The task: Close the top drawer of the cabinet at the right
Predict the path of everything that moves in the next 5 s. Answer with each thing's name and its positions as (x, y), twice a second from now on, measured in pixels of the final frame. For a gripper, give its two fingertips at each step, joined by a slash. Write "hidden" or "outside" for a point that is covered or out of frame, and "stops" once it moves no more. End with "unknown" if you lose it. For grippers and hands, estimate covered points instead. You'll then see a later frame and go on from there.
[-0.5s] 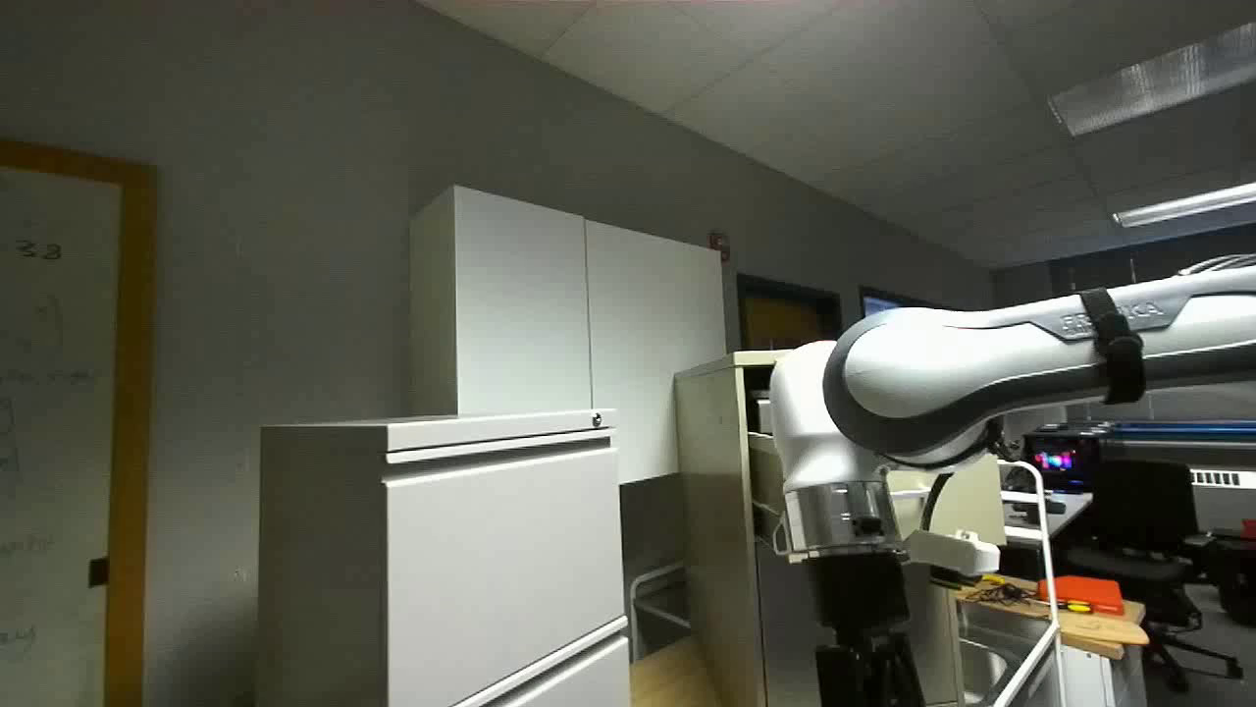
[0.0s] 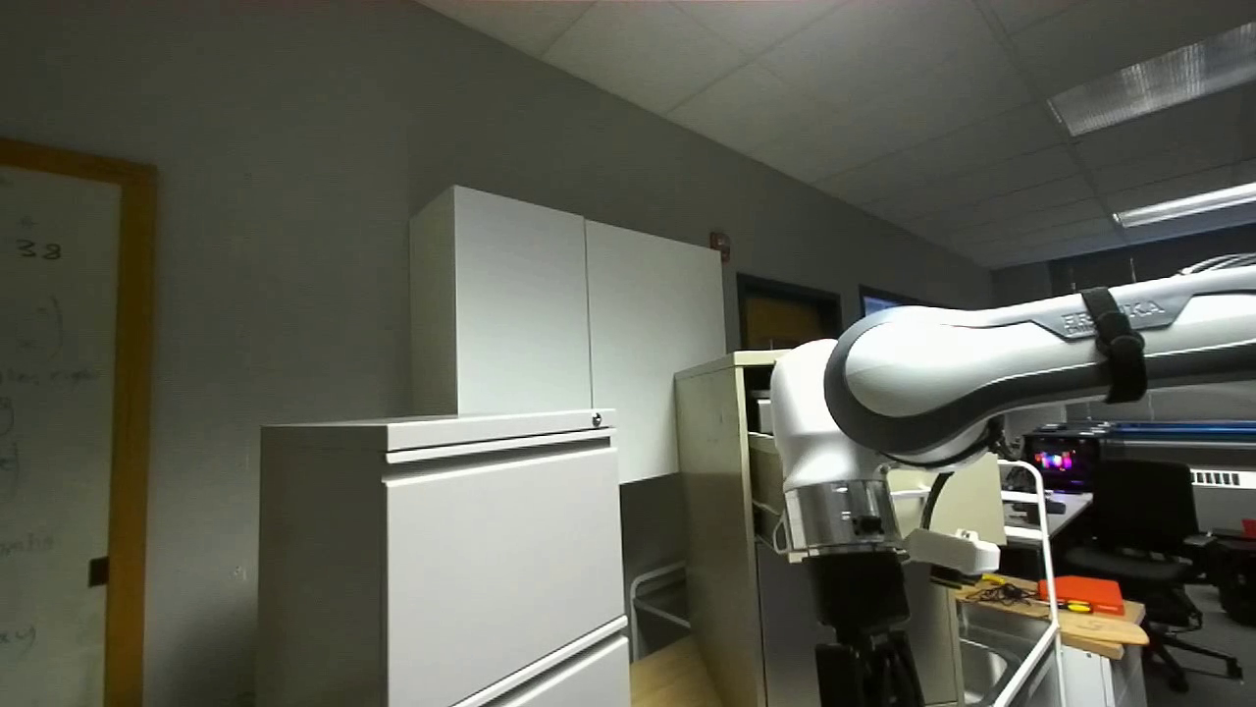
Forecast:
beige filing cabinet drawer: (877, 460) (877, 460) (877, 460) (877, 460) (877, 460) (877, 460) (876, 458) (873, 457) (863, 454) (855, 452) (850, 450)
gripper: outside outside (832, 671)/(807, 703) (821, 577)/(817, 581) (812, 504)/(812, 505) (828, 470)/(828, 470) (813, 461)/(812, 461) (809, 460)/(808, 460) (797, 457)/(797, 457) (789, 455)/(788, 455) (784, 453)/(783, 453)

